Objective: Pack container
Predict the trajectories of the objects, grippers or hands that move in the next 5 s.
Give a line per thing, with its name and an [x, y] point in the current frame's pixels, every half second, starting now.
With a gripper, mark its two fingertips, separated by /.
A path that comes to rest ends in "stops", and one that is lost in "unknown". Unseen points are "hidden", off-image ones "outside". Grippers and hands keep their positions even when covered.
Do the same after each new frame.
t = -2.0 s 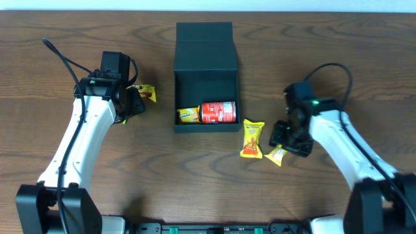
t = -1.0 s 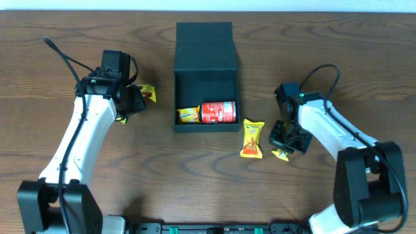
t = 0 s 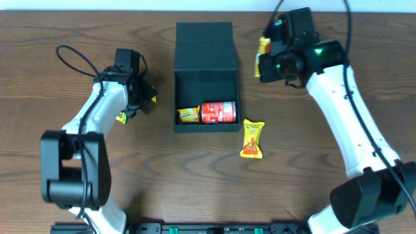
yellow and brown snack packet: [263, 57] [242, 70] [226, 81] [219, 82] [220, 86] [224, 86] [224, 92] stops
crinkled yellow snack packet: [141, 93] [142, 94] [142, 95] [143, 93] [143, 92] [143, 91] [143, 90] [143, 93] [142, 90] [155, 66] [197, 69]
robot's left gripper: [135, 108]/[149, 95] [145, 100]/[152, 91] [133, 93]/[145, 82] [130, 101]/[144, 90] [135, 101]/[144, 86] [136, 100]/[142, 85] [136, 99]/[142, 83] [139, 99]/[143, 90] [142, 91]/[142, 90] [154, 50]/[155, 49] [194, 69]/[194, 70]
robot's right gripper: [263, 68]/[263, 68] [240, 85]/[240, 85] [231, 89]/[231, 89] [223, 90]/[223, 90] [226, 95]/[226, 95] [229, 94]/[229, 94] [224, 96]/[235, 91] [224, 95]/[234, 91] [225, 95]/[234, 91] [257, 56]/[269, 53] [285, 48]/[298, 46]

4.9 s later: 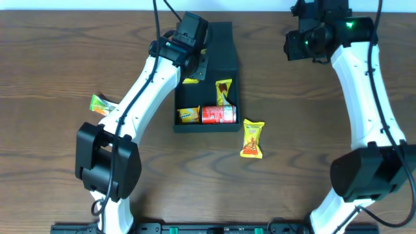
crinkled yellow snack packet: [196, 67] [200, 76] [205, 86] [209, 95] stops
robot's left gripper: [193, 67]/[194, 67] [200, 84]/[201, 84] [202, 89]/[203, 89] [208, 99]/[209, 99] [201, 90]/[214, 91] [143, 68]/[147, 67] [101, 120]/[113, 112] [102, 122]/[114, 105] [107, 119]/[117, 103] [110, 117]/[117, 105] [115, 112]/[116, 111]
robot's right gripper: [285, 48]/[298, 46] [285, 47]/[298, 45] [285, 47]/[298, 45] [284, 47]/[298, 45] [284, 46]/[299, 44] [295, 53]/[310, 52] [286, 72]/[299, 72] [262, 102]/[274, 102] [254, 131]/[263, 132] [258, 133]/[267, 133] [259, 134]/[268, 134]

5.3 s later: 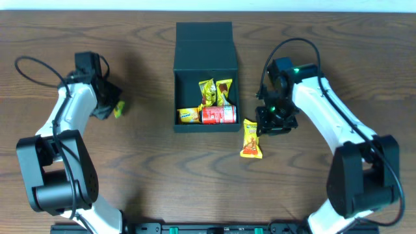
green and yellow snack packet: [107, 104] [106, 76] [106, 76] [109, 79] [111, 81] [111, 81] [111, 81] [112, 80] [115, 78] hidden hidden
yellow and orange snack packet: [252, 138] [252, 138] [253, 139] [243, 102] [227, 74] [191, 86] [193, 91] [201, 90] stops
robot's left gripper: [112, 104]/[112, 103] [109, 75]/[109, 75] [109, 75]/[109, 75] [109, 80]/[110, 80] [114, 84]/[115, 84] [113, 83]/[114, 83] [114, 83]/[114, 83] [114, 82]/[115, 82] [114, 81]/[115, 81] [174, 71]/[175, 71] [190, 89]/[190, 89]
robot's right gripper: [258, 135]/[268, 134] [252, 145]/[263, 144] [252, 143]/[257, 143] [260, 128]/[260, 128] [223, 78]/[223, 78] [191, 90]/[191, 90] [194, 95]/[194, 95] [206, 94]/[206, 94] [200, 87]/[205, 86] [289, 4]/[307, 5] [337, 7]/[356, 11]

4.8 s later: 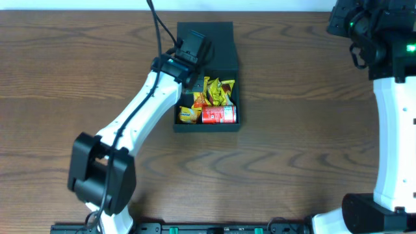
robot's left gripper: [186, 81]/[186, 81] [187, 95]/[188, 95] [186, 96]/[186, 96] [182, 97]/[190, 97] [179, 94]/[193, 93] [159, 31]/[160, 31] [163, 56]/[164, 56] [171, 64]/[172, 63] [172, 59]/[173, 58] [172, 59]/[173, 58] [168, 54]/[168, 54]
robot's right gripper: [337, 7]/[356, 11] [337, 7]/[357, 11] [337, 7]/[357, 11] [336, 7]/[357, 11] [336, 8]/[357, 12] [305, 18]/[305, 18] [249, 62]/[249, 62] [243, 65]/[243, 65] [233, 65]/[233, 65] [229, 56]/[229, 56] [227, 53]/[227, 53]

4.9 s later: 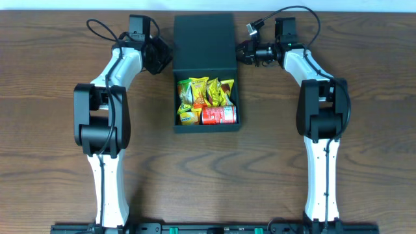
dark green box lid: [204, 42] [204, 36] [203, 32] [205, 30] [206, 29] [206, 33] [206, 51] [206, 97] stops
robot's left gripper: [170, 57]/[170, 56] [160, 42]/[160, 42] [169, 34]/[169, 34] [175, 30]/[175, 30] [180, 27]/[180, 27] [183, 30]/[183, 29] [187, 32]/[187, 31] [191, 25]/[191, 25] [190, 21]/[190, 21] [186, 19]/[186, 19] [172, 9]/[172, 8]
robot's right gripper: [227, 53]/[227, 53] [228, 49]/[228, 49] [228, 48]/[228, 48] [228, 47]/[228, 47] [230, 31]/[230, 31] [231, 29]/[231, 29] [218, 34]/[218, 34] [224, 32]/[224, 32] [241, 24]/[241, 24] [252, 9]/[252, 9] outside

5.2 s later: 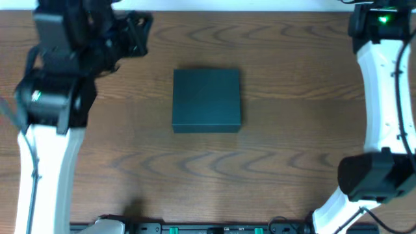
robot's left gripper: [147, 20]/[148, 20] [112, 69]/[113, 69] [130, 112]/[131, 112] [117, 125]/[149, 113] [118, 125]/[149, 113] [88, 138]/[123, 127] [95, 158]/[126, 148] stops
robot's right gripper: outside [297, 21]/[297, 21] [266, 75]/[266, 75] [251, 108]/[282, 103] [251, 108]/[282, 103] [251, 108]/[283, 103] [251, 108]/[283, 103] [251, 108]/[283, 103] [251, 108]/[283, 103] [256, 98]/[290, 88] [279, 132]/[314, 123]

